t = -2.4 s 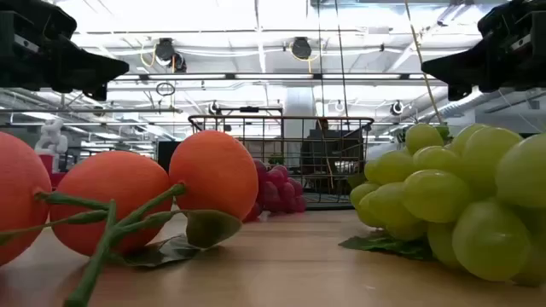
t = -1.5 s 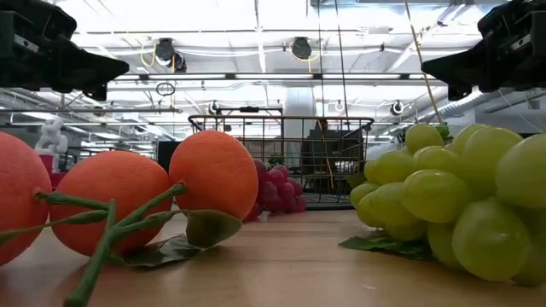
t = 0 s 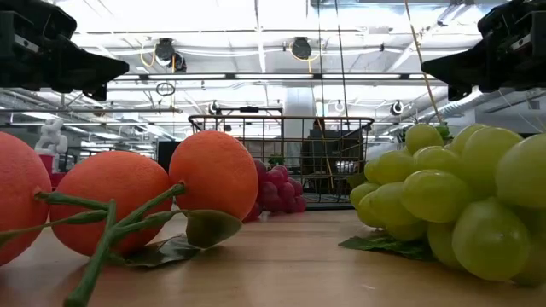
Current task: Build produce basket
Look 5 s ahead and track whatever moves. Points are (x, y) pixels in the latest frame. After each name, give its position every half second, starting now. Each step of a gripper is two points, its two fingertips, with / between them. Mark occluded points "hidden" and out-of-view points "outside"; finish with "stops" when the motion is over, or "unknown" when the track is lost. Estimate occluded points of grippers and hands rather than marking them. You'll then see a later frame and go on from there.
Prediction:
robot's right gripper: (424, 75)/(424, 75) (424, 75)/(424, 75) (424, 75)/(424, 75) (424, 75)/(424, 75) (424, 75)/(424, 75) (424, 75)/(424, 75) (424, 75)/(424, 75) (424, 75)/(424, 75) (421, 19)/(421, 19) outside outside

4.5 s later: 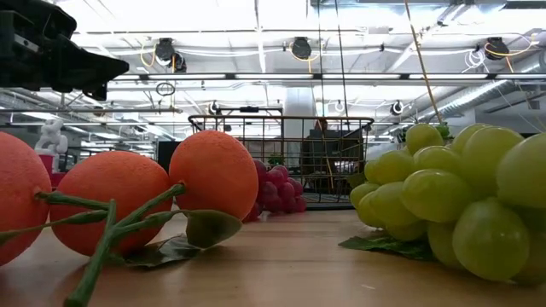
robot's left gripper: (126, 65)/(124, 64) (126, 64)/(124, 63) (126, 64)/(124, 63) (126, 64)/(124, 63) (126, 63)/(124, 62) (126, 62)/(124, 61) (126, 59)/(124, 58) (128, 40)/(127, 38) outside outside outside

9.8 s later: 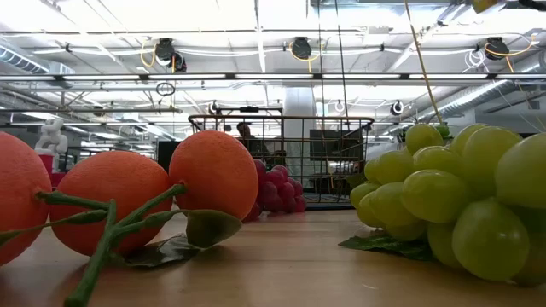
robot's left gripper: outside outside outside outside outside outside outside outside outside outside (274, 10)/(274, 10)
robot's right gripper: outside outside outside outside outside outside outside outside outside outside outside/(389, 3)

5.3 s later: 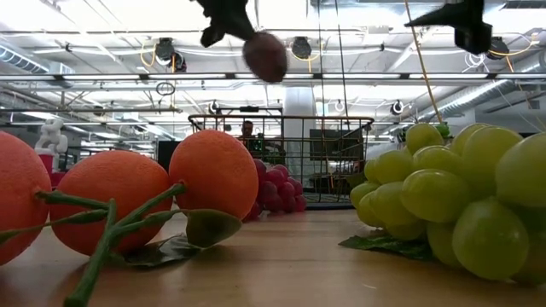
dark red oval fruit: (264, 57) (264, 99) (257, 127) (247, 146) (238, 158) hidden hidden hidden hidden hidden hidden
robot's left gripper: (256, 43)/(256, 43) (251, 85)/(251, 85) (252, 117)/(253, 117) (239, 128)/(240, 128) (231, 132)/(235, 130) (233, 99)/(237, 96) (182, 35)/(183, 30) outside outside outside outside
robot's right gripper: (405, 5)/(409, 27) (479, 66)/(479, 67) (504, 90)/(504, 91) (486, 85)/(486, 85) (480, 80)/(479, 81) (480, 80)/(480, 81) (479, 79)/(479, 79) (466, 58)/(466, 59) (455, 36)/(454, 37) (453, 31)/(452, 32) (453, 31)/(452, 32)

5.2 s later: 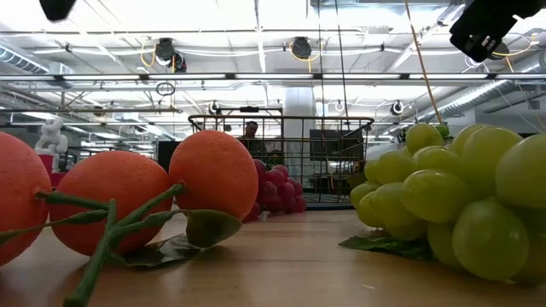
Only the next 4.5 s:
dark purple lumpy fruit: hidden hidden hidden (19, 144) (91, 96) (163, 48) (243, 16) (297, 0) (304, 0) hidden
robot's left gripper: (54, 26)/outside (43, 108)/outside (17, 154)/outside (14, 182)/outside (41, 167)/outside (162, 77)/(120, 29) (268, 13)/outside outside outside outside
robot's right gripper: (453, 31)/(452, 32) (453, 31)/(452, 32) (453, 31)/(452, 32) (453, 31)/(452, 32) (453, 31)/(452, 32) (453, 31)/(452, 32) (453, 31)/(452, 32) (452, 30)/(452, 31) (447, 20)/(447, 21) outside

